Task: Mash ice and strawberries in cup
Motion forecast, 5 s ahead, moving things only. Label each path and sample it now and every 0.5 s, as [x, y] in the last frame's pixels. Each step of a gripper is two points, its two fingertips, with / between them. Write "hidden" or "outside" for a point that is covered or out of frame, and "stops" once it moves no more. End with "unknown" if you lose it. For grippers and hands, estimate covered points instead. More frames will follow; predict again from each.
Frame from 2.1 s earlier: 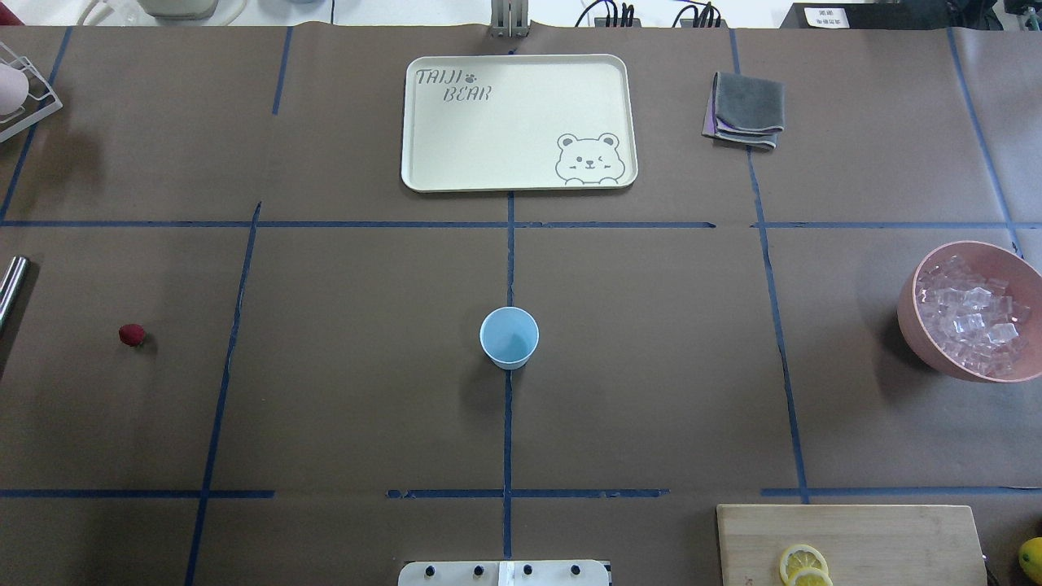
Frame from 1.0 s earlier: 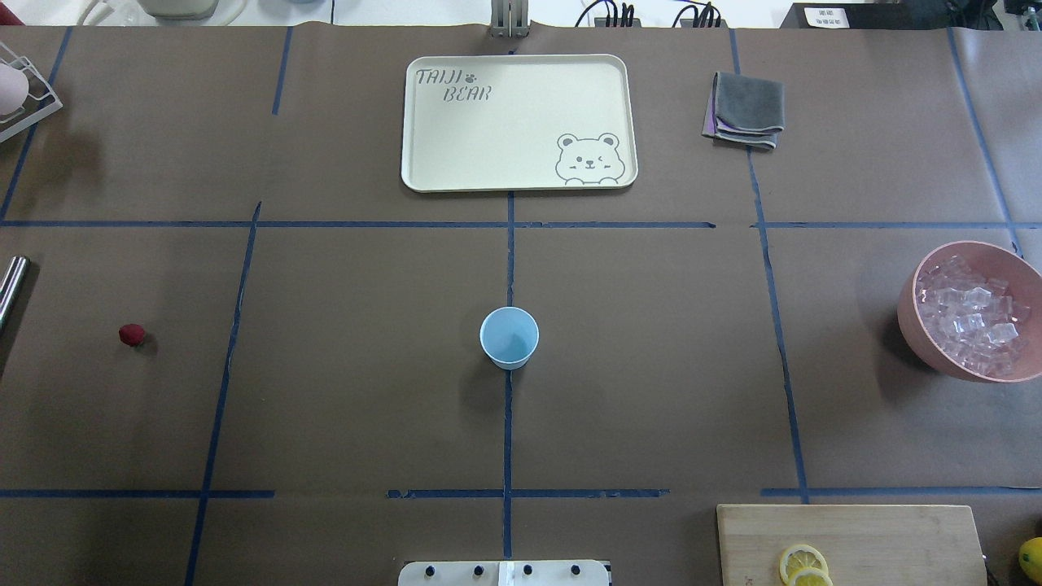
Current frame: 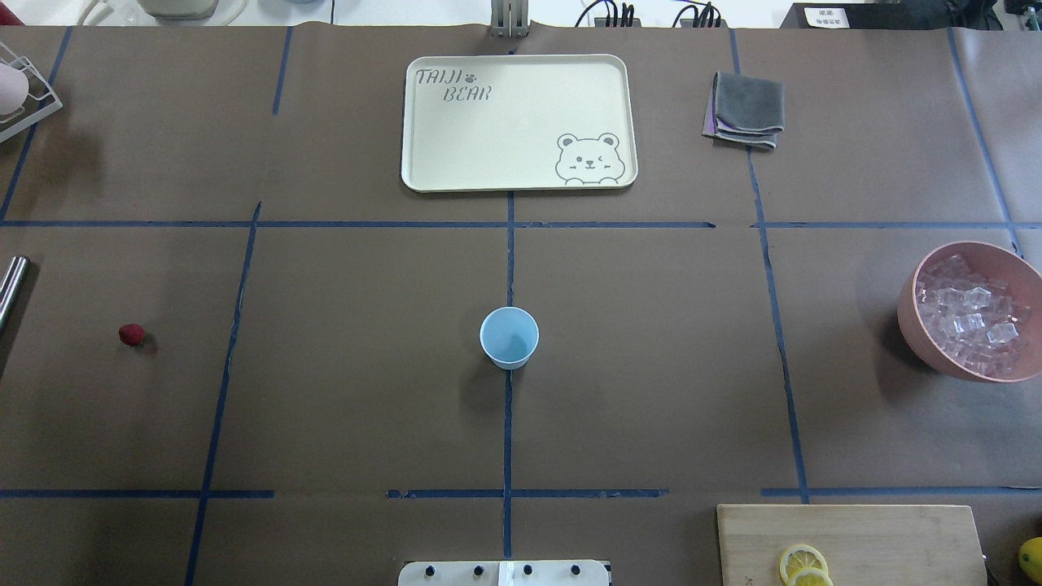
robot's right gripper: outside outside outside [1033, 312]/outside [1024, 325]/outside [1012, 341]/outside [997, 342]/[1034, 336] [994, 340]/[1030, 334] [995, 342]/[1031, 336] [993, 347]/[1027, 342] [990, 350]/[1019, 344]

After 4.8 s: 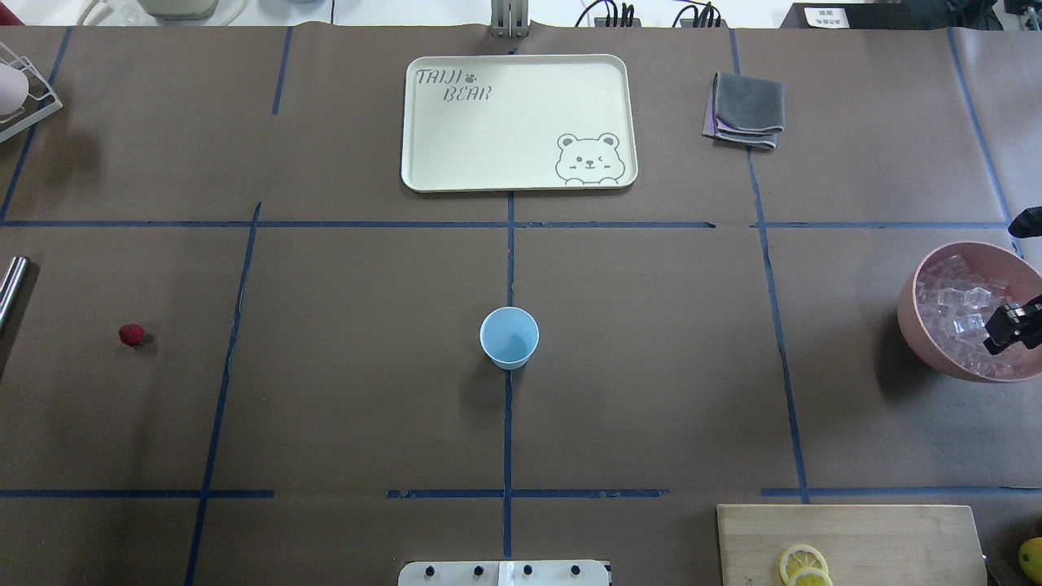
clear ice cube: [1001, 332] [995, 333] [1014, 323] [1003, 265] [898, 226] [710, 257] [617, 287] [572, 309] [526, 331] [509, 346] [510, 349]
robot's right gripper: [990, 350]/[1023, 344] [993, 346]/[1010, 343] [1021, 338]/[1038, 336] [1036, 296]/outside [894, 222]/[912, 221] [672, 266]/[691, 266] [543, 323]/[562, 324] [506, 336]/[524, 337] [501, 339]/[519, 340] [494, 337]/[523, 339] [477, 333]/[539, 338]

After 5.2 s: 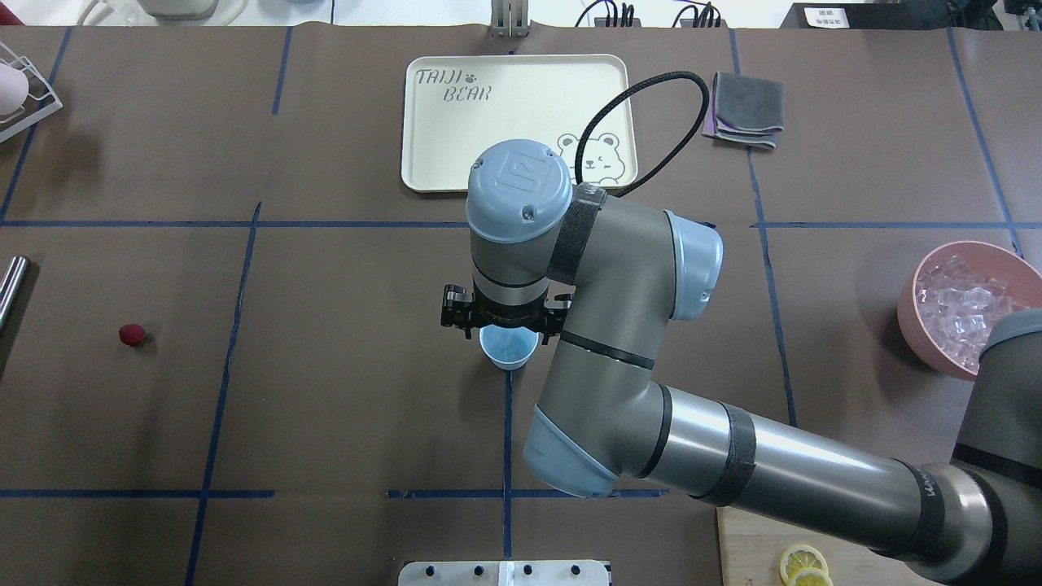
robot's right gripper: [473, 332]/[541, 337] [467, 327]/[536, 332] [543, 280]/[614, 290] [705, 275]/[780, 277] [862, 283]/[936, 276] [942, 298]/[1009, 290] [963, 315]/[1029, 309] [964, 321]/[1022, 316] [955, 324]/[1007, 320] [952, 334]/[1001, 331] [944, 329]/[990, 325]

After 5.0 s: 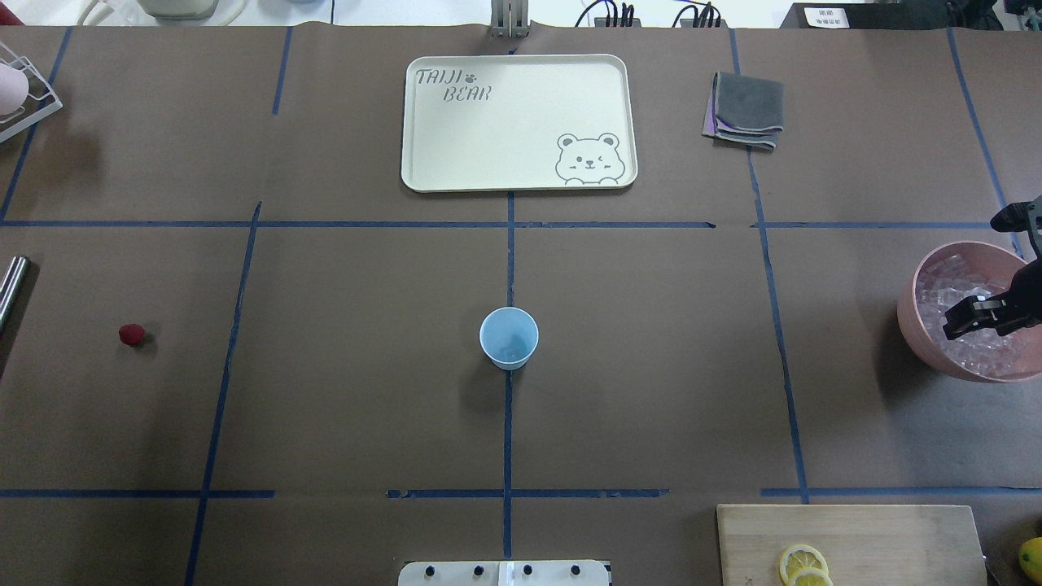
clear ice cube: [969, 324] [969, 324] [969, 325] [950, 325] [847, 303] [744, 282] [597, 296] [513, 313] [505, 334] stops
robot's right gripper: [944, 329]/[990, 325] [945, 329]/[990, 325] [949, 331]/[993, 327] [962, 330]/[978, 328] [939, 286]/[958, 284] [765, 266]/[785, 264] [576, 302]/[595, 302] [499, 318]/[518, 319] [498, 333]/[516, 333] [491, 336]/[528, 336] [472, 332]/[540, 332]

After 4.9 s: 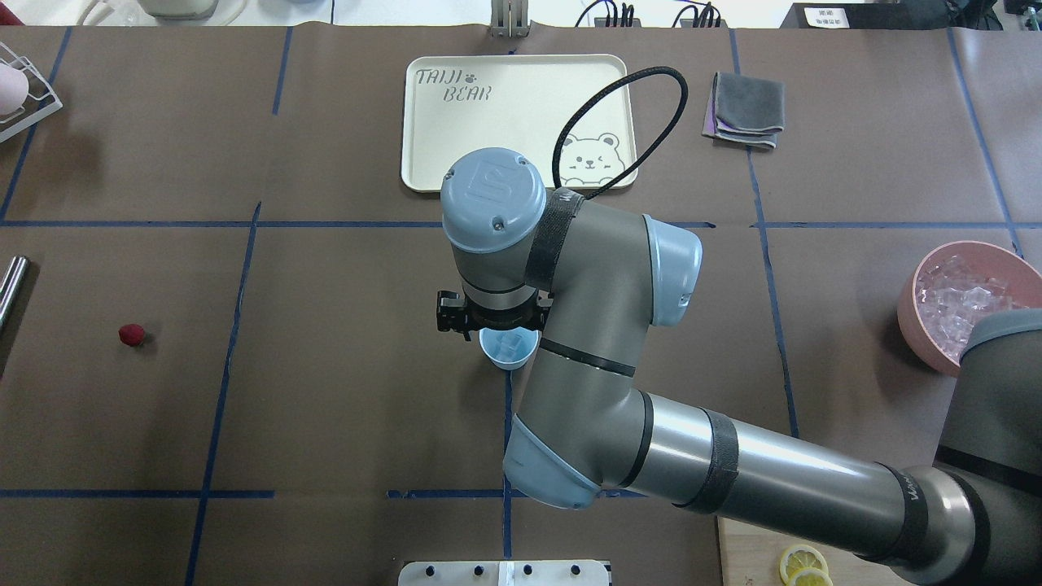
robot's right gripper: [473, 333]/[541, 333] [501, 298]/[572, 300] [678, 260]/[754, 257] [885, 233]/[965, 231] [966, 262]/[1036, 266] [977, 275]/outside [974, 280]/outside [959, 292]/[1024, 295] [959, 297]/[1016, 299] [958, 297]/[1010, 299] [958, 300]/[1006, 301]

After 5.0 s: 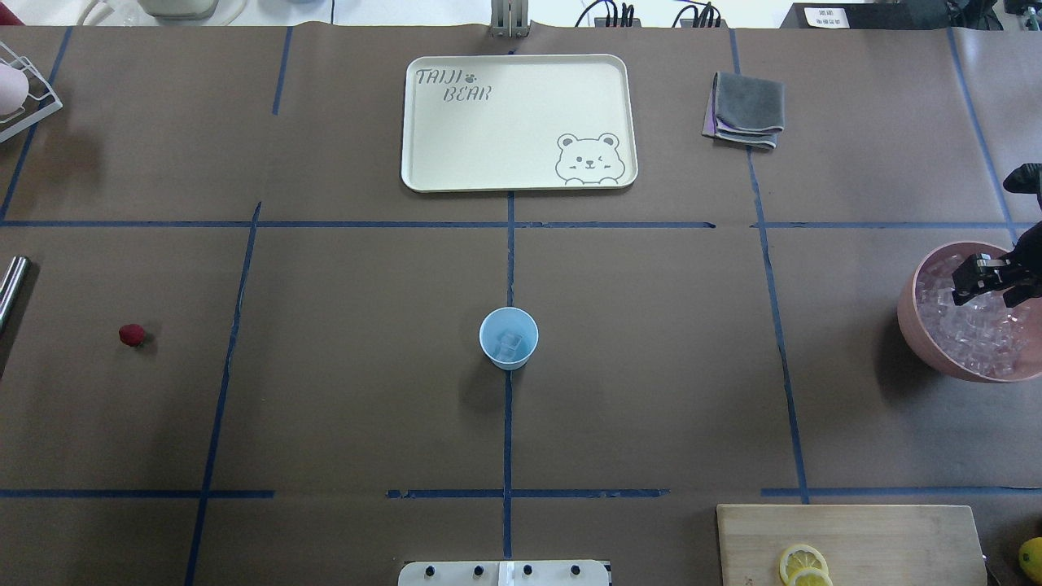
clear ice cube: [977, 298] [977, 298] [976, 297] [975, 297] [978, 284] [865, 246] [737, 256] [615, 291] [538, 310] [511, 331] [511, 333]
robot's right gripper: [958, 300]/[1006, 301] [956, 300]/[1002, 302] [955, 298]/[997, 299] [965, 298]/[980, 298] [967, 275]/[984, 275] [866, 231]/[883, 231] [706, 255]/[723, 255] [605, 290]/[623, 290] [529, 310]/[545, 311] [505, 328]/[521, 328] [503, 331]/[523, 331]

